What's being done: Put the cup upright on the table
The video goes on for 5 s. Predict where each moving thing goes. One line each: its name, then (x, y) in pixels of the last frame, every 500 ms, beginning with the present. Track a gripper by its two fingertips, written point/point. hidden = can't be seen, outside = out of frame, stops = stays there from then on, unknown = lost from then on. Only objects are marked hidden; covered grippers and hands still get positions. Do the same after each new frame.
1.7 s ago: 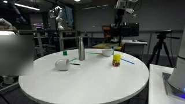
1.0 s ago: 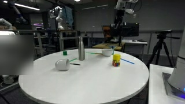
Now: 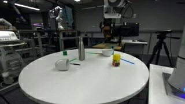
gripper: (111, 33)/(103, 33) (101, 35)/(91, 35) (98, 41)/(89, 41) (93, 46)/(83, 45) (88, 47)/(77, 47) (88, 47)/(77, 47) (88, 47)/(77, 47) (80, 50)/(70, 47) (75, 54)/(66, 49) (72, 54)/(64, 47) (71, 56)/(63, 48)

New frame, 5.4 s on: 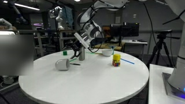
white cup: (62, 64) (62, 64) (62, 64) (62, 64) (62, 64) (62, 64) (62, 64) (62, 64) (62, 64) (61, 61) (60, 57)
gripper: (70, 59)/(63, 51) (70, 61)/(63, 53) (68, 62)/(61, 54) (68, 62)/(61, 54) (66, 62)/(60, 53) (66, 62)/(60, 54) (64, 62)/(59, 56) (62, 61)/(60, 59) (61, 60)/(60, 59) (61, 59)/(60, 59) (58, 52)/(57, 51)

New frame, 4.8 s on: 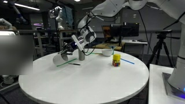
white cup: (60, 59) (60, 54) (69, 56) (78, 57) (87, 58) (92, 61) (97, 65) (96, 65) (94, 64) stops
gripper: (59, 55)/(58, 54) (58, 50)/(57, 49) (66, 52)/(65, 51) (76, 54)/(75, 54) (83, 56)/(82, 56) (87, 60)/(86, 60) (92, 63)/(91, 63) (93, 64)/(92, 64) (90, 63)/(89, 63) (90, 62)/(85, 62) (90, 55)/(80, 54)

